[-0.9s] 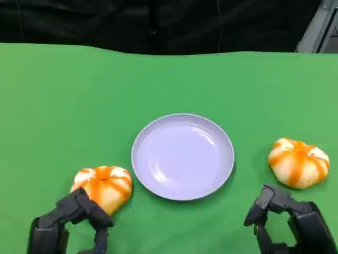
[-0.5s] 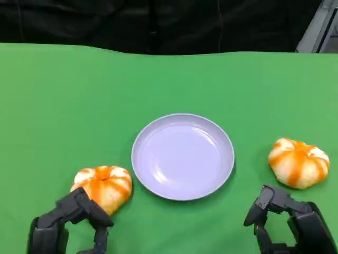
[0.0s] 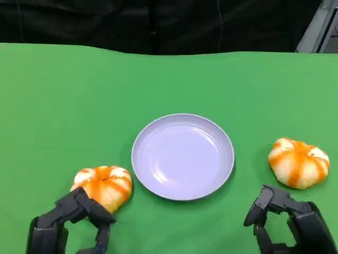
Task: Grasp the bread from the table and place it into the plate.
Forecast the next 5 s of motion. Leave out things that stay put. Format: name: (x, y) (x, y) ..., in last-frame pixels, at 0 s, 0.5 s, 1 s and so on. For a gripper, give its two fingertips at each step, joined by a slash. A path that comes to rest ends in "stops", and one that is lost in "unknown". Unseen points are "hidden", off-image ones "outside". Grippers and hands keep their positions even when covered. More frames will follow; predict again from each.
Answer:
orange striped bread: (101, 192) (101, 192) (101, 192) (101, 192) (101, 192) (100, 182) (99, 183) (97, 186) (102, 178) (123, 158) (138, 151)
left gripper: (106, 222)/(116, 221) (124, 218)/(114, 171) (117, 218)/(112, 159) (112, 217)/(114, 155) (106, 218)/(114, 169) (99, 201)/(110, 164) (101, 200)/(110, 167) (104, 204)/(111, 173) (109, 199)/(117, 166) (127, 179)/(137, 147) (141, 173)/(153, 137)

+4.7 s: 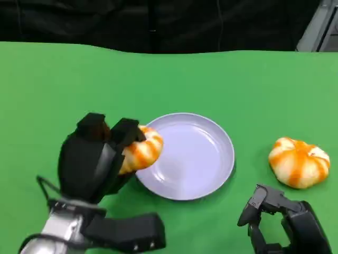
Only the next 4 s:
orange striped bread: (131, 150) (142, 152) (154, 154) (165, 156) stops
left gripper: (135, 171)/(145, 139) (145, 175)/(159, 136) (156, 179)/(174, 133) (166, 183)/(188, 130) (172, 185)/(178, 121) (156, 199)/(158, 144) (133, 212)/(139, 178) (115, 220)/(125, 205) (101, 226)/(114, 226)
right gripper: (252, 223)/(238, 225) (252, 224)/(238, 226) (252, 225)/(238, 227) (251, 225)/(238, 228) (251, 226)/(238, 229) (252, 228)/(239, 231) (254, 229)/(240, 232) stops

